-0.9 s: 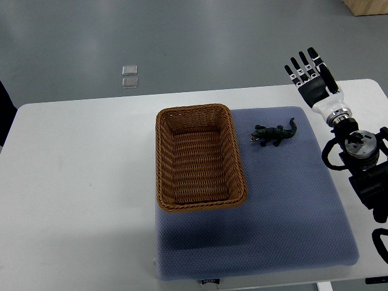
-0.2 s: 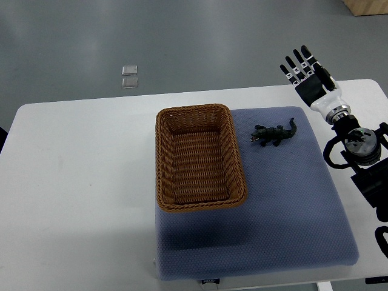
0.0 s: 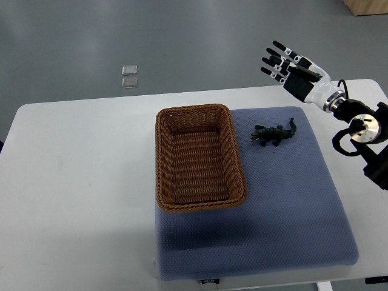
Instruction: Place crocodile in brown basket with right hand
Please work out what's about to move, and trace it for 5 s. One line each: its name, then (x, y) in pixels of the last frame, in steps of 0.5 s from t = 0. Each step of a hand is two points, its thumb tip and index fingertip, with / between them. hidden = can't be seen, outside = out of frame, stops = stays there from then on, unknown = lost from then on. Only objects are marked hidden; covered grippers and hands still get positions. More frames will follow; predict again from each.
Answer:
dark toy crocodile: (275, 133) (275, 133) (275, 133) (275, 133) (276, 134) (279, 127) (286, 101) (282, 80) (245, 76) (188, 113) (187, 141)
black and white robot hand: (289, 69)/(275, 42) (280, 105)/(260, 76) (274, 134)/(252, 104) (271, 147)/(251, 118) (269, 147)/(254, 126) (272, 136)/(261, 124) (280, 110)/(267, 97) (277, 88)/(262, 76) (243, 84)/(225, 71) (186, 121)/(168, 108) (184, 151)/(169, 138)

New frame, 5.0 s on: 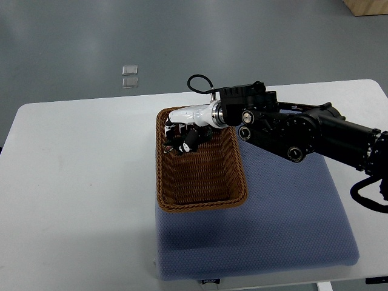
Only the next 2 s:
dark toy crocodile: (187, 141) (197, 150) (200, 156) stops
black and white robot hand: (183, 150)/(168, 137) (191, 159)/(178, 147) (198, 160)/(170, 132) (190, 72)/(192, 30) (287, 44)/(279, 33)

